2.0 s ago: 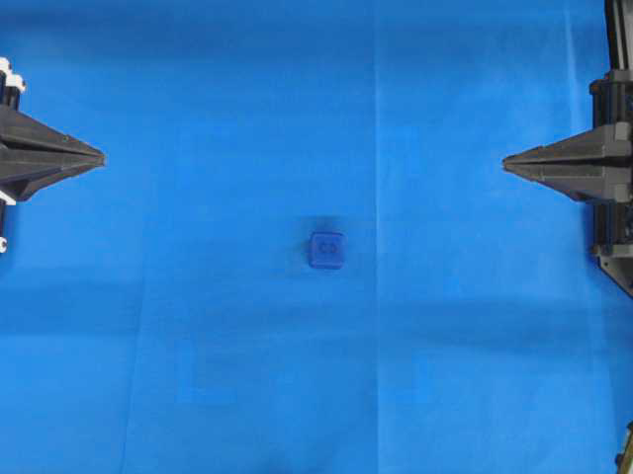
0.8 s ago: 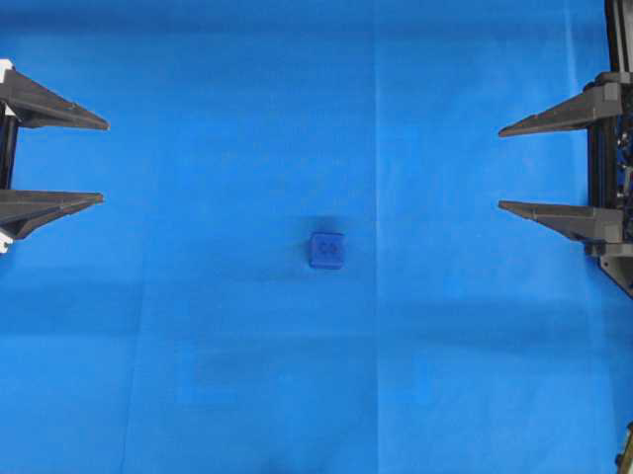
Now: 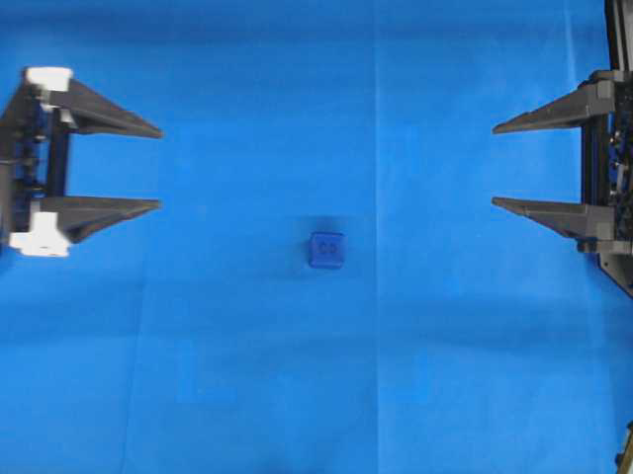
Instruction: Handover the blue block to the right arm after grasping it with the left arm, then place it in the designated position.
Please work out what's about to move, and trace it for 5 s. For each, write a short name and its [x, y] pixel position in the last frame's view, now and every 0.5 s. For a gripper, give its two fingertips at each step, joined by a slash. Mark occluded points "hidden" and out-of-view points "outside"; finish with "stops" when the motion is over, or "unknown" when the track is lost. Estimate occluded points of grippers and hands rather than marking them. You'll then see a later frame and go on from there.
robot's left gripper: [164, 125]/[157, 213] [293, 136]/[291, 222] [364, 143]/[365, 228] [364, 167]/[365, 246] [346, 191]/[348, 265] [347, 192]/[349, 266] [347, 193]/[349, 267] [352, 196]/[353, 270] [333, 223]/[335, 286] [333, 234]/[334, 295] [332, 248]/[332, 280]
robot's right gripper: [503, 210]/[499, 119] [502, 208]/[498, 118] [500, 205]/[496, 115] [499, 204]/[496, 114] [497, 204]/[494, 114] stops

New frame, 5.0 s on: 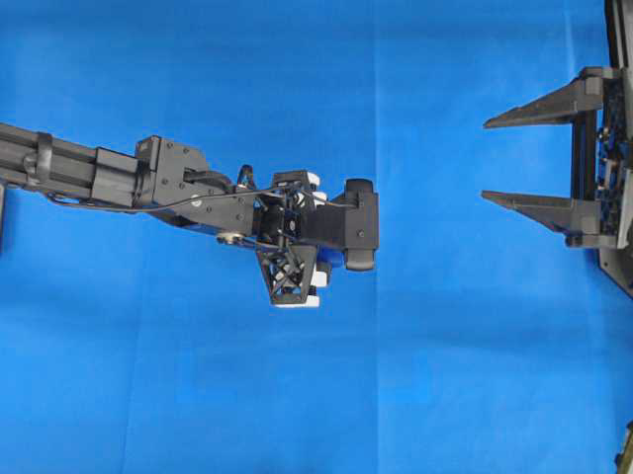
blue block: [326, 250] [326, 247] [324, 222] [323, 210] [322, 205] [322, 205] [322, 205] [318, 192] [284, 175] [276, 173] [275, 173]
robot's left gripper: [332, 247]/[332, 280] [334, 244]/[333, 278] [336, 214]/[335, 253] [335, 196]/[335, 237] [334, 197]/[334, 237] [334, 197]/[334, 237] [334, 197]/[334, 237] [334, 182]/[334, 225] [301, 161]/[299, 208] [295, 158]/[292, 205] [295, 159]/[292, 206]

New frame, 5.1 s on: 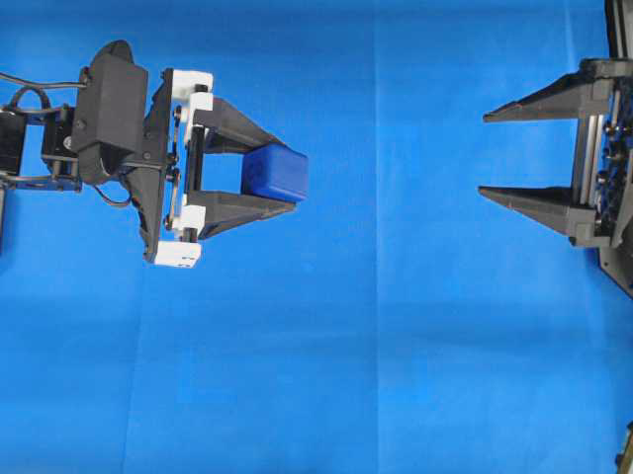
robot's right gripper: [486, 205]/[489, 112] [483, 201]/[495, 136] [478, 205]/[490, 162] [478, 205]/[489, 163] [477, 206]/[488, 164] [476, 207]/[486, 165] [427, 209]/[426, 165] [340, 212]/[322, 168] [280, 209]/[253, 164] [276, 197]/[259, 170] [277, 194]/[260, 168]

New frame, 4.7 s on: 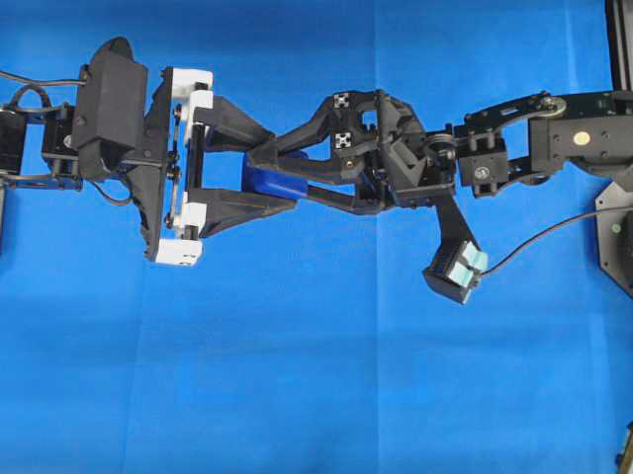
blue block: [275, 172] [275, 172] [275, 172] [276, 174] [321, 173] [363, 170] [380, 167] [385, 156] [391, 155] stops
robot's left gripper: [295, 156]/[293, 203] [295, 155]/[293, 202] [295, 151]/[293, 207] [296, 134]/[293, 224] stops
robot's right gripper: [277, 195]/[260, 169] [277, 194]/[260, 167] [277, 193]/[260, 167] [277, 191]/[260, 164] [313, 193]/[299, 167] [376, 184]/[368, 156] [377, 185]/[369, 151] [379, 186]/[376, 131] [386, 188]/[386, 136] stops

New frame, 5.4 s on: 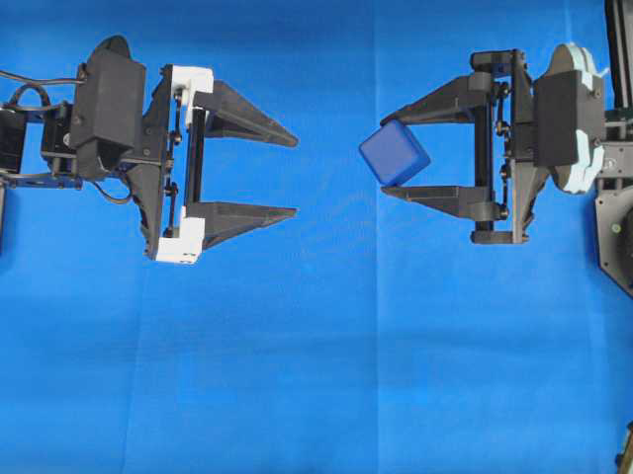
blue block: [395, 154] [401, 151] [410, 153] [419, 157] [419, 159] [406, 174] [385, 196] [345, 228] [319, 246] [314, 251] [336, 247]
robot's right gripper: [387, 186]/[387, 134] [390, 182]/[392, 132] [409, 185]/[415, 138] [410, 186]/[416, 139] [410, 188]/[416, 140] [410, 190]/[416, 143] [373, 231]/[375, 188] [337, 260]/[336, 221] [313, 276]/[311, 239] [309, 278]/[307, 242] [309, 290]/[306, 230]

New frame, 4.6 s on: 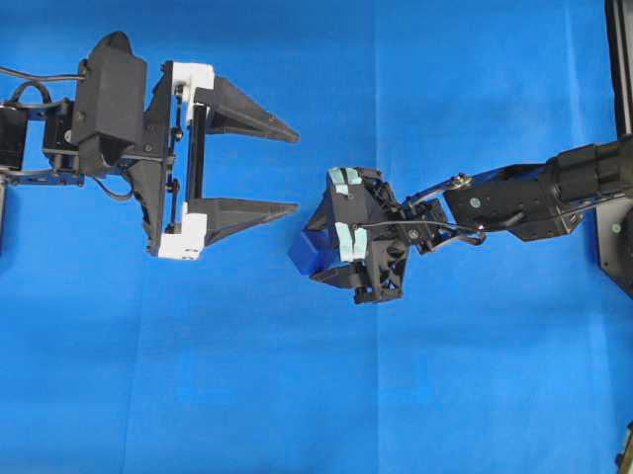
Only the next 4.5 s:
blue block: [313, 253] [343, 245] [351, 243] stops
robot's right gripper: [308, 280]/[305, 244] [308, 288]/[306, 230] [312, 267]/[312, 206] [350, 232]/[354, 160] [408, 206]/[414, 127] [405, 212]/[406, 132] [406, 216]/[400, 133] stops

